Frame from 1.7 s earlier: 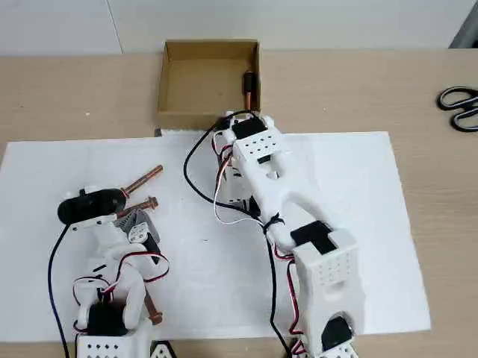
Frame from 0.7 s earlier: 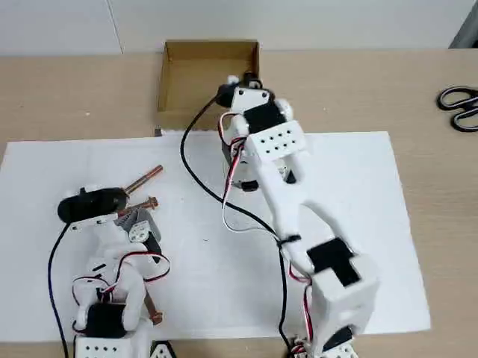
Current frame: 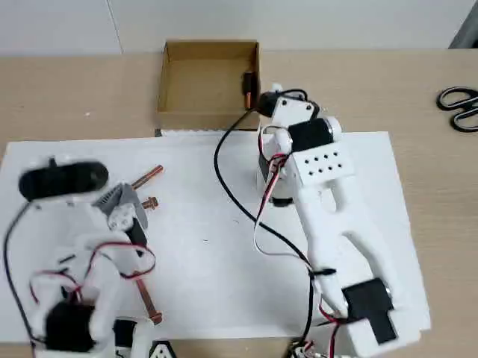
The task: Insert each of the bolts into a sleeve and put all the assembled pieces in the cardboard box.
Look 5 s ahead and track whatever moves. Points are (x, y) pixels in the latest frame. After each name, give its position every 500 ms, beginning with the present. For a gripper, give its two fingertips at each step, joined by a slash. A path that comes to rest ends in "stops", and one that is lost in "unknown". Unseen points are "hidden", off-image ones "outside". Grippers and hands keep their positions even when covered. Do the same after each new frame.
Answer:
copper bolt: (132, 210) (132, 210) (132, 210) (132, 210) (132, 210) (132, 210) (132, 210) (133, 209) (131, 201) (130, 184) (124, 179)
left gripper: (122, 184)/(129, 184) (118, 191)/(126, 194) (114, 199)/(123, 203) (115, 199)/(124, 213) (119, 197)/(126, 219) (124, 197)/(129, 218) (129, 199)/(134, 215) (134, 201)/(138, 213) (135, 196)/(139, 205) (134, 177)/(140, 185) (123, 170)/(134, 175)
right gripper: (274, 167)/(279, 181) (291, 188)/(288, 194) (308, 208)/(297, 208) (319, 215)/(304, 212) (322, 213)/(307, 210) (322, 213)/(307, 210) (322, 214)/(307, 211) (322, 214)/(307, 211) (322, 213)/(307, 210) (323, 212)/(307, 210) (327, 219)/(309, 218)

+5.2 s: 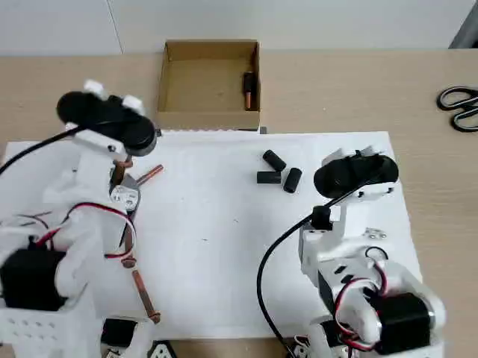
copper bolt: (118, 181) (111, 208) (130, 223) (181, 208) (194, 214) (201, 226) (206, 234) (208, 244) (211, 248) (229, 232) (264, 201)
black sleeve: (321, 219) (280, 234) (228, 241) (210, 244) (211, 245) hidden hidden hidden hidden (229, 235) (263, 204)
left gripper: (115, 172)/(127, 175) (103, 198)/(122, 189) (121, 213)/(137, 207) (170, 200)/(186, 194) (181, 203)/(199, 198) (192, 217)/(208, 214) (199, 226)/(215, 223) (201, 223)/(218, 233) (193, 215)/(205, 225) (152, 200)/(159, 201) (136, 215)/(143, 216)
right gripper: (329, 223)/(311, 224) (286, 227)/(268, 230) (235, 238)/(217, 246) (217, 240)/(198, 248) (217, 240)/(199, 250) (217, 240)/(199, 250) (217, 240)/(199, 250) (216, 241)/(199, 251) (218, 240)/(201, 248) (236, 225)/(219, 230) (269, 196)/(249, 197)

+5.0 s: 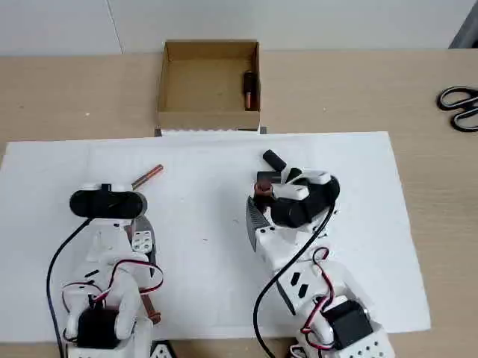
copper bolt: (264, 201) (246, 143) (239, 114) (233, 85) (229, 67) hidden hidden hidden hidden (233, 92) (233, 92)
black sleeve: (263, 204) (246, 148) (239, 116) (233, 83) (229, 64) hidden hidden (230, 104) stops
right gripper: (269, 196)/(249, 197) (250, 142)/(230, 148) (245, 115)/(227, 119) (240, 87)/(223, 90) (237, 78)/(219, 81) (237, 88)/(217, 91) (239, 107)/(227, 118) (248, 135)/(249, 151) (265, 148)/(267, 166) (271, 152)/(268, 167) (273, 150)/(270, 164)

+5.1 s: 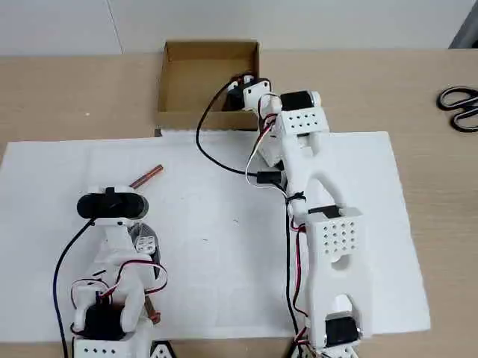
copper bolt: hidden hidden (128, 243) (128, 243) (128, 243) (128, 243) (128, 243) (130, 242) (127, 239) (129, 220) (137, 199)
copper bolt: (147, 298) (147, 298) (147, 298) (147, 298) (144, 299) (144, 300) (144, 300) (145, 299) (140, 292) stops
left gripper: (137, 222)/(145, 223) (130, 215)/(137, 215) (116, 190)/(127, 190) (118, 198)/(130, 199) (96, 209)/(114, 211) (97, 222)/(120, 228) (111, 233)/(133, 242) (121, 243)/(142, 252) (120, 245)/(133, 250) (122, 227)/(135, 232) (128, 205)/(139, 214)
right gripper: (273, 150)/(271, 163) (282, 116)/(281, 131) (288, 139)/(288, 153) (313, 153)/(312, 167) (323, 154)/(322, 169) stops

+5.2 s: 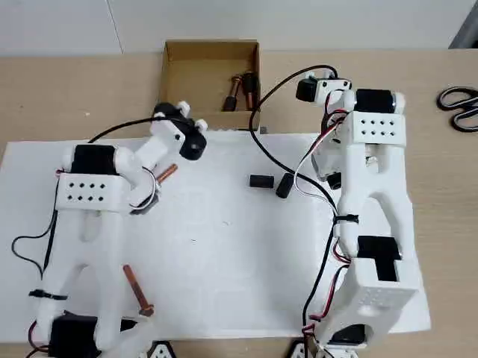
copper bolt: (142, 192) (140, 186) (137, 192) (135, 196) (133, 198) stops
left gripper: (131, 197)/(140, 208) (136, 193)/(149, 189) (138, 198)/(144, 188) (134, 195)/(150, 184) (129, 190)/(159, 178) (124, 184)/(168, 173) (123, 183)/(156, 180) (122, 184)/(135, 189) (121, 187)/(129, 202) (126, 192)/(130, 206) (131, 194)/(134, 208)
right gripper: (324, 154)/(323, 169) (320, 166)/(320, 180) (314, 164)/(314, 178) stops

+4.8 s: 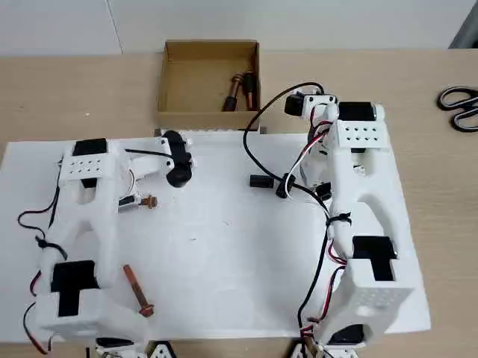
copper bolt: (131, 201) (135, 200) (139, 198) (142, 189) (141, 168) (140, 151) (143, 154) (155, 166) (178, 178) (191, 188) (204, 201)
black sleeve: hidden hidden hidden hidden hidden (302, 217) (264, 204) (226, 217) (212, 220) (208, 222) hidden
left gripper: (128, 195)/(131, 209) (135, 193)/(138, 207) (141, 192)/(144, 204) (143, 183)/(148, 192) (138, 162)/(148, 166) (132, 144)/(148, 142) (131, 148)/(148, 140) (145, 160)/(159, 152) (167, 173)/(181, 164) (179, 181)/(194, 174) (194, 196)/(209, 191)
right gripper: (314, 164)/(313, 178) (314, 163)/(314, 177) (315, 162)/(314, 177) (314, 171)/(311, 184) (311, 195)/(301, 205) (309, 215)/(293, 222) (269, 203)/(250, 209) (232, 216)/(215, 225) (218, 213)/(201, 222) stops

